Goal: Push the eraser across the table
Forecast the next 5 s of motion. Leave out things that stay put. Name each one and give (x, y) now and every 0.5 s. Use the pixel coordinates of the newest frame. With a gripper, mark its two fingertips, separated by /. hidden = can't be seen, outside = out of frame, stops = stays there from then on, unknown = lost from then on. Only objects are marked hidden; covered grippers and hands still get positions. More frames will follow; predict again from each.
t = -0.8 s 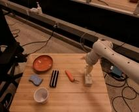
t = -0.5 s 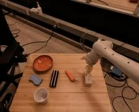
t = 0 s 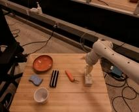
black and white striped eraser: (54, 79) (54, 79) (54, 79) (54, 79) (54, 79) (54, 79) (54, 79) (54, 79) (51, 79) (45, 79) (40, 81)
blue sponge: (36, 80) (36, 80) (36, 80) (36, 80) (36, 80) (36, 80) (36, 80) (36, 80) (36, 80) (35, 80) (31, 79)
robot's right gripper: (86, 74)/(82, 60) (86, 74)/(82, 60) (85, 71)/(83, 63) (79, 67)/(79, 66) (66, 72)/(65, 71) (65, 73)/(65, 72) (63, 78)/(62, 77) (61, 79)/(61, 79) (56, 78)/(55, 78) (51, 80)/(50, 79) (46, 81)/(45, 81)

